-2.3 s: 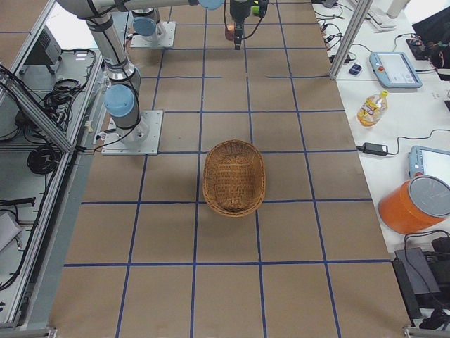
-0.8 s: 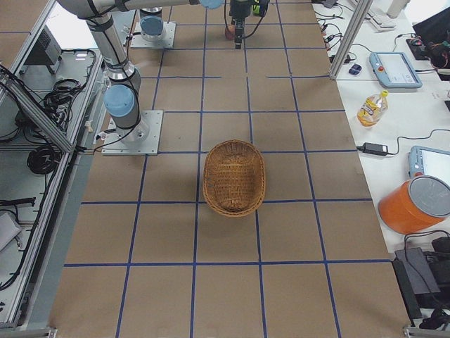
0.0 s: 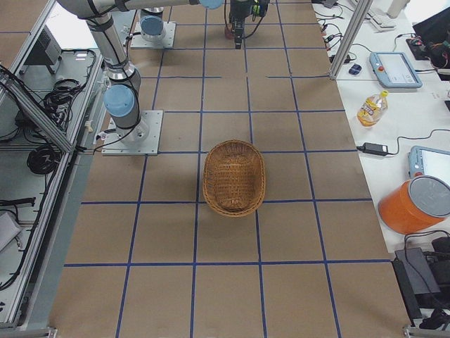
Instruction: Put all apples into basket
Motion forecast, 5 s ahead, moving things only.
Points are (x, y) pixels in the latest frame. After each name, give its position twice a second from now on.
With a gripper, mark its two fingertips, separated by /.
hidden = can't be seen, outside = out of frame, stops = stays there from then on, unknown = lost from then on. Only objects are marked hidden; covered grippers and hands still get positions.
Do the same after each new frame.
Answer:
red-yellow apple: (231, 32) (237, 37) (238, 56) (239, 73) (239, 74) (239, 74) (239, 74) (239, 74) (244, 78) (248, 83) (252, 88)
robot's left gripper: (230, 29)/(232, 35) (236, 32)/(239, 39) (237, 61)/(241, 67) (237, 67)/(241, 74) (250, 38)/(253, 45) (248, 6)/(248, 14) (245, 3)/(244, 9) (242, 10)/(240, 16) (235, 14)/(234, 19) (239, 9)/(237, 15) (239, 34)/(242, 40)
robot's right gripper: (240, 34)/(238, 48) (240, 34)/(238, 48) (240, 34)/(238, 48) (240, 35)/(238, 49) (245, 43)/(244, 57) (249, 51)/(249, 63) (245, 61)/(245, 72) (240, 67)/(242, 78) (239, 69)/(240, 78) (243, 65)/(244, 75) (254, 81)/(253, 92)

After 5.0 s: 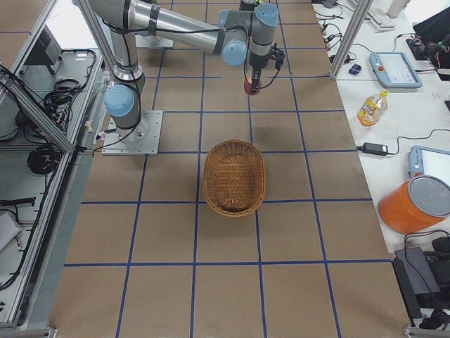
red-yellow apple: (252, 87) (250, 113) (247, 141) (242, 168) (235, 190) (234, 186) stops
dark red apple: hidden hidden hidden hidden (235, 68) hidden hidden hidden (235, 68) (239, 68) (245, 67)
robot's left gripper: (239, 32)/(242, 38) (236, 60)/(240, 65) (233, 69)/(237, 75) (244, 52)/(248, 57) outside/(258, 1) outside outside (258, 1)/(257, 7) (258, 6)/(257, 11) outside/(257, 4) (250, 9)/(252, 16)
robot's right gripper: (254, 79)/(253, 90) (253, 110)/(252, 122) (252, 140)/(252, 155) (241, 174)/(239, 190) (240, 179)/(239, 199) (244, 155)/(245, 175) (249, 92)/(255, 109) (248, 58)/(251, 72) (242, 57)/(243, 70) (235, 64)/(237, 76) (237, 64)/(239, 75)

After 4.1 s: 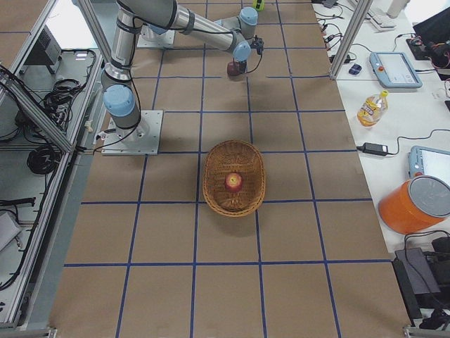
dark red apple: (235, 68) (241, 68) (247, 67) (252, 86) (258, 123) (254, 154) (248, 184) (247, 192) stops
green apple: (257, 7) hidden hidden hidden hidden hidden (245, 73) stops
robot's left gripper: (258, 4)/(257, 10) outside/(257, 5) (248, 13)/(250, 20) (245, 29)/(249, 36) (245, 51)/(249, 58) (243, 68)/(246, 76) (240, 71)/(243, 80) (247, 54)/(251, 62) (251, 28)/(253, 35) (244, 2)/(246, 10) outside
robot's right gripper: (240, 60)/(241, 72) (235, 65)/(236, 77) (241, 63)/(243, 74) (259, 74)/(261, 86) (261, 116)/(265, 130) (250, 159)/(252, 176) (247, 182)/(251, 200) (246, 168)/(252, 189) (250, 110)/(258, 128) (252, 73)/(257, 88) (249, 62)/(252, 76)

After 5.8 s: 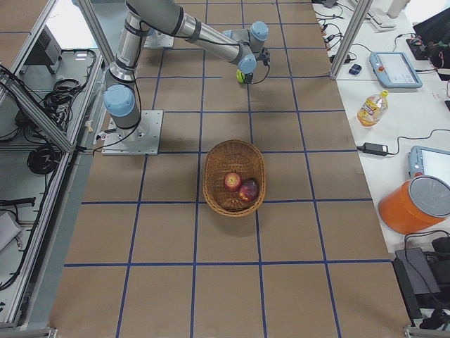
green apple: (243, 75) (249, 85) (255, 95) (252, 118) (249, 141) (246, 163) stops
robot's right gripper: (242, 70)/(245, 82) (253, 67)/(255, 80) (253, 96)/(258, 110) (237, 140)/(245, 157) (234, 145)/(245, 162) (230, 114)/(242, 133) (224, 89)/(235, 108) (228, 50)/(236, 66) (231, 37)/(234, 51) (240, 37)/(241, 50) (244, 35)/(246, 49)

